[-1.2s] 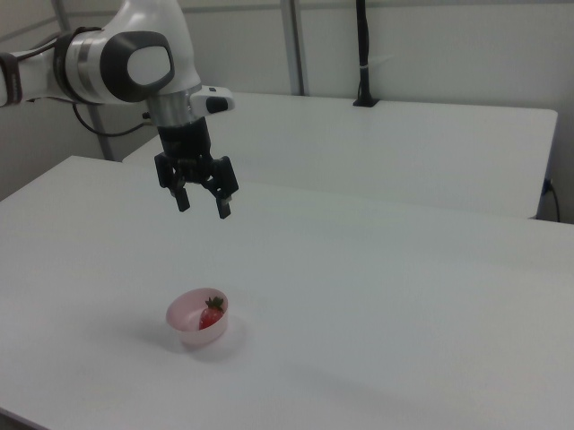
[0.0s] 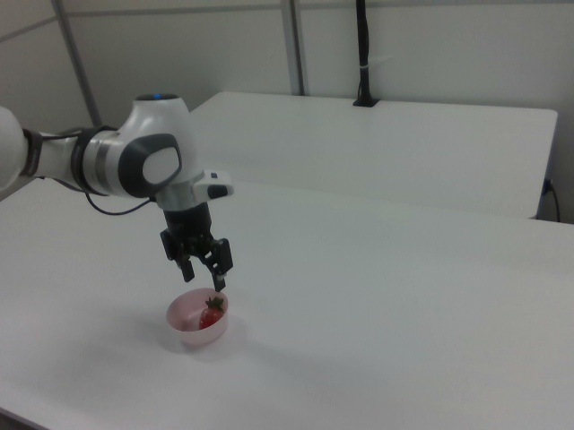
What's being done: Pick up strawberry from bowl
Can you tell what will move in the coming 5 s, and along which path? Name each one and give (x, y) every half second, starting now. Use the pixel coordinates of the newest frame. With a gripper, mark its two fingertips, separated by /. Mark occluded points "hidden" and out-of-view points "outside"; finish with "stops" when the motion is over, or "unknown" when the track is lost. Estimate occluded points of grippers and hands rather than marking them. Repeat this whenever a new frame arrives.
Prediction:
red strawberry: (212, 315) (206, 312) (204, 312) (204, 312) (204, 313) (202, 314) (201, 316) (232, 317) (279, 317) (325, 318) (328, 318)
gripper: (221, 288)/(192, 280) (221, 312)/(195, 305) (221, 308)/(194, 301) (221, 290)/(194, 284) (208, 307)/(178, 305) (215, 313)/(186, 314) (211, 317)/(193, 318) (205, 307)/(186, 308) (254, 258)/(236, 256) (338, 316)/(321, 313) (345, 294)/(312, 286)

